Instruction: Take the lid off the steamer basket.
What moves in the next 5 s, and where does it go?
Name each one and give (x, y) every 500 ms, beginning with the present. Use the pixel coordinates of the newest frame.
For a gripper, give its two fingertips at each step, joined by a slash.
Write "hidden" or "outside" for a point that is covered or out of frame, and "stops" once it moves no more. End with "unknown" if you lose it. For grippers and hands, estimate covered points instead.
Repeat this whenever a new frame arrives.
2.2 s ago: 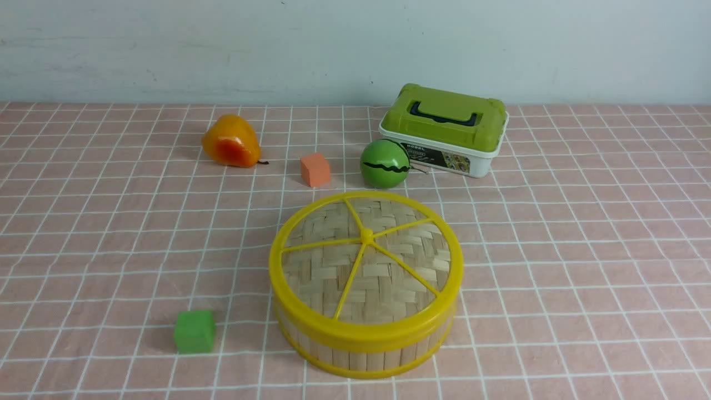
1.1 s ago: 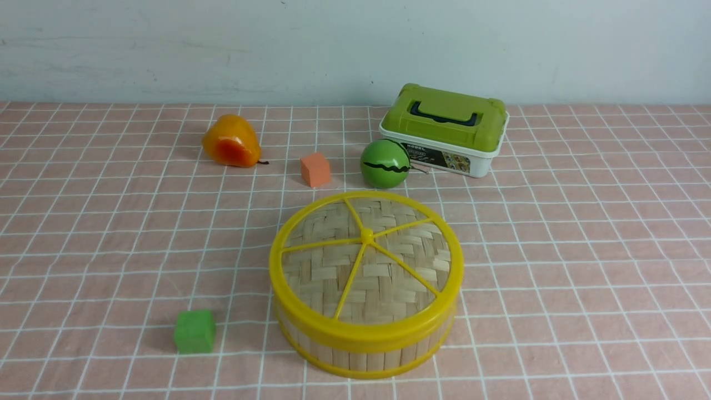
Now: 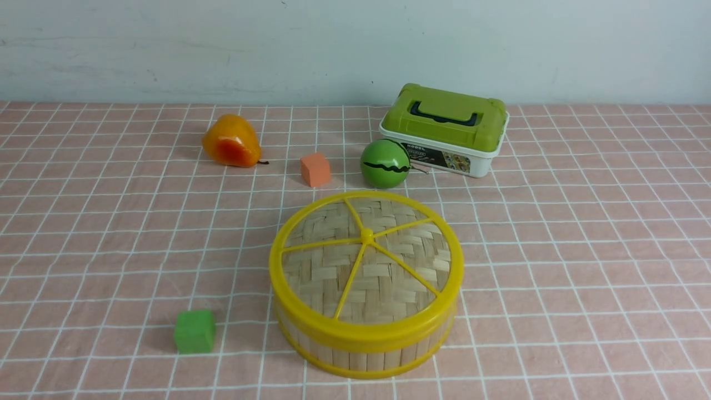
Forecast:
yellow-rimmed woven steamer lid: (367, 268) (367, 268) (367, 268) (367, 268) (367, 268) (367, 268) (367, 268) (412, 170) (583, 230) (588, 276) (574, 292)
robot's right gripper: outside outside outside (558, 169)/(560, 168) (391, 179)/(405, 172) (342, 233)/(369, 219) (341, 234)/(350, 229) (365, 136)/(373, 132) (585, 170)/(594, 168) (567, 229)/(575, 228) (551, 261)/(560, 261)

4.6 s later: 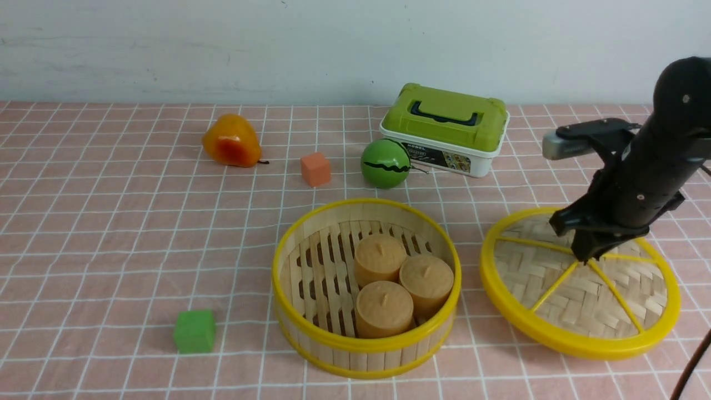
yellow-rimmed woven steamer lid: (580, 282) (573, 294) stops
robot's right gripper: (561, 238)/(569, 237) (549, 261)/(562, 260) (552, 179)/(583, 180) (687, 164)/(688, 164) outside outside outside outside outside stops

